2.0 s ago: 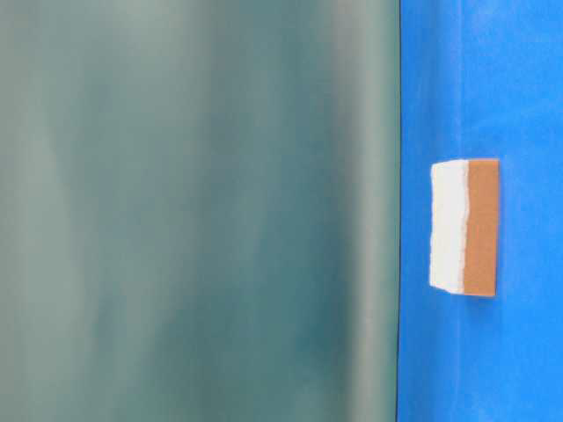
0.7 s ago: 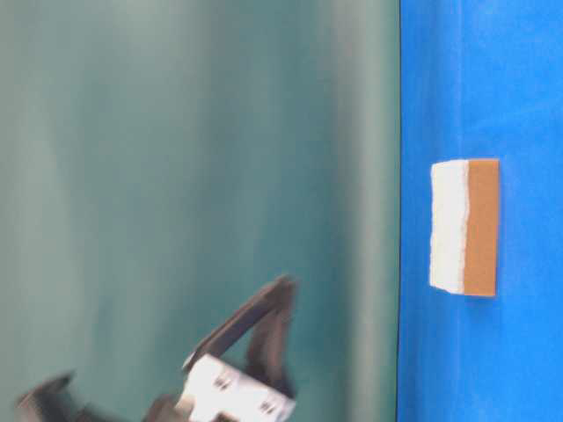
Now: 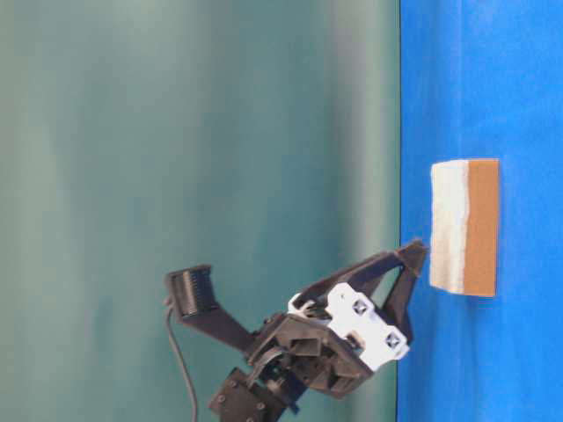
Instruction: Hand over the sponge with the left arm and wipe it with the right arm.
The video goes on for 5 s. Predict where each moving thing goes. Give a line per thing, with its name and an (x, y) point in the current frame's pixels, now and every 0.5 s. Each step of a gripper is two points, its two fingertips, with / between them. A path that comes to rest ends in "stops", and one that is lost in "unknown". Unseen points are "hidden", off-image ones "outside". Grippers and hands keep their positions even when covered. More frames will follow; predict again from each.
white and orange sponge: (464, 227) (465, 226) (464, 225) (463, 225) (415, 233) (367, 241) (349, 244) (349, 243) (349, 241) (351, 241) (354, 242)
left gripper: (426, 244)/(396, 256) (466, 241)/(426, 250) (471, 239)/(441, 245) (475, 237)/(456, 241) (424, 248)/(411, 250) (373, 260)/(365, 258) (353, 264)/(347, 262) stops
right gripper: outside outside outside outside outside outside outside outside (291, 224)/(293, 214) (305, 225)/(305, 215) (328, 226)/(326, 217)

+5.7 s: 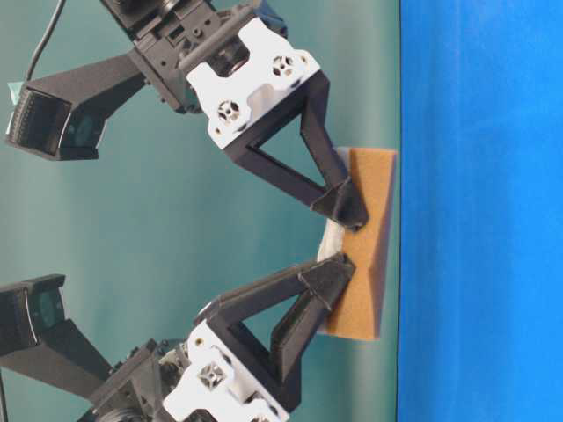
white and orange sponge: (359, 244) (420, 229) (480, 214) (513, 203) (503, 200) (518, 202) (543, 205) (531, 204) (516, 203) (540, 208) (545, 210)
left gripper: (353, 261)/(346, 259) (311, 293)/(301, 290) (269, 325)/(257, 320) (244, 344)/(230, 338) stops
right gripper: (362, 227)/(356, 220) (426, 212)/(416, 205) (490, 196)/(475, 190) (524, 187)/(507, 181) (514, 185)/(499, 180) (532, 186)/(515, 180) (559, 186)/(547, 181) (546, 186)/(533, 180) (530, 186)/(512, 181) (556, 189)/(553, 182) (561, 188)/(558, 180)

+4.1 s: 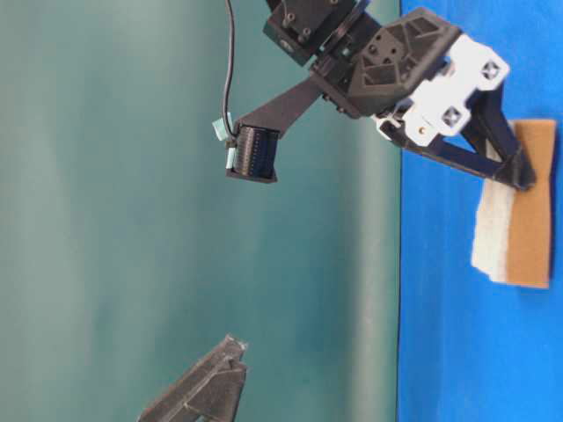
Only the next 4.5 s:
white and orange sponge: (516, 203) (546, 209) (544, 210) (539, 209) (534, 181) (533, 164) stops
left gripper: (246, 345)/(230, 338) (247, 345)/(232, 338) (247, 345)/(232, 338) (247, 346)/(232, 338) (247, 347)/(232, 339) (244, 355)/(228, 347) (238, 368)/(222, 360) (233, 378)/(217, 370) outside outside
right gripper: (530, 186)/(513, 181) (561, 190)/(561, 183) (561, 187)/(557, 179) (561, 185)/(530, 174) (504, 181)/(464, 174) outside outside outside outside outside

